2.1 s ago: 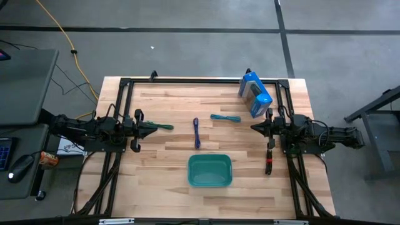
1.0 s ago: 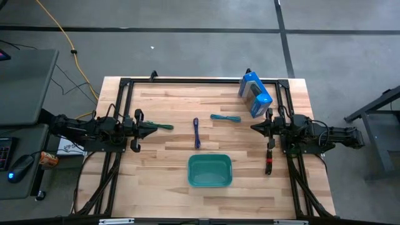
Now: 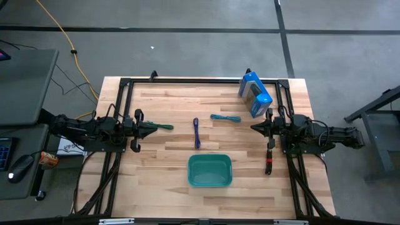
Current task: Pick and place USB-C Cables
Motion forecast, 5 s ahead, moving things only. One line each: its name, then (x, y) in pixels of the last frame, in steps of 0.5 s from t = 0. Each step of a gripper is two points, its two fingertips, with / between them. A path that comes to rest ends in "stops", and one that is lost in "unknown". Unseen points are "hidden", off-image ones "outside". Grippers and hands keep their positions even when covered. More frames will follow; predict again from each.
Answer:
robot's right gripper: (250, 127)/(250, 127) (250, 127)/(250, 127) (250, 127)/(250, 127) (250, 127)/(250, 127) (250, 127)/(250, 127) (252, 124)/(252, 124) (252, 121)/(252, 121) (252, 123)/(252, 117) (254, 116)/(255, 108) (242, 102)/(245, 93) (224, 113)/(228, 105)

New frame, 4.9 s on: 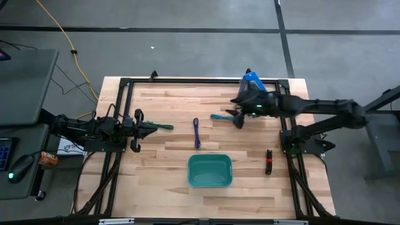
teal bundled cable: (226, 117) (226, 117) (226, 117) (226, 117) (226, 117) (226, 117) (223, 116) (227, 115) (230, 116) (232, 131) (233, 145)
robot's right gripper: (226, 111)/(230, 102) (221, 121)/(225, 114) (223, 122)/(227, 115) (224, 123)/(228, 116) (226, 122)/(227, 119) (229, 122)/(229, 122) (224, 118)/(224, 118) (227, 117)/(227, 117) (229, 118)/(229, 118) (229, 121)/(229, 121) (232, 147)/(232, 147)

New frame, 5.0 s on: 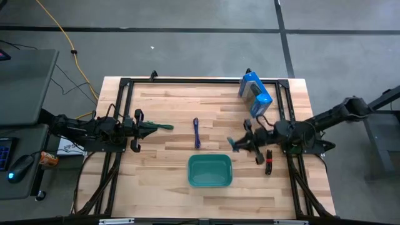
teal bundled cable: (233, 145) (224, 154) (214, 164) (207, 170) (208, 171) stops
robot's right gripper: (232, 147)/(232, 147) (221, 154)/(221, 154) (211, 166)/(211, 166) (211, 173)/(210, 173) (212, 173)/(212, 173) (213, 173)/(213, 172) (214, 174)/(213, 171) (212, 174)/(212, 167) (212, 176)/(211, 168) (220, 168)/(219, 160) (225, 150)/(225, 142)

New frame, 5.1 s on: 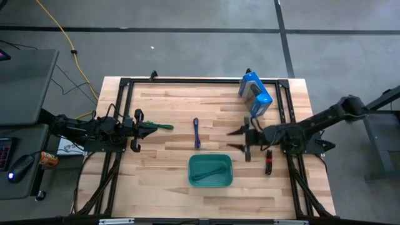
robot's left gripper: (157, 129)/(157, 129) (157, 129)/(157, 129) (157, 129)/(157, 129) (157, 129)/(157, 129) (157, 129)/(157, 129) (157, 128)/(157, 128) (157, 123)/(157, 128) (156, 120)/(157, 129) (156, 120)/(157, 129) (156, 120)/(157, 128) (155, 110)/(158, 117)
robot's right gripper: (226, 143)/(226, 135) (238, 120)/(239, 111) (238, 119)/(239, 110) (235, 122)/(236, 113) (234, 119)/(235, 110) (234, 119)/(235, 111) (234, 119)/(235, 111) (234, 120)/(235, 113) (235, 113)/(235, 112) stops

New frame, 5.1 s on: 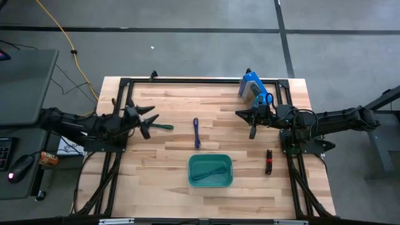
green bundled cable: (158, 126) (158, 126) (158, 126) (158, 126) (158, 126) (158, 126) (158, 126) (158, 126) (159, 124) (170, 116) (183, 109)
robot's left gripper: (155, 107)/(159, 114) (148, 89)/(154, 96) (152, 97)/(156, 104) (154, 111)/(156, 118) (158, 116)/(159, 123) (159, 121)/(160, 127) (159, 121)/(159, 128) (159, 123)/(159, 128) (159, 126)/(159, 126) (173, 113)/(173, 113) (185, 112)/(185, 112)

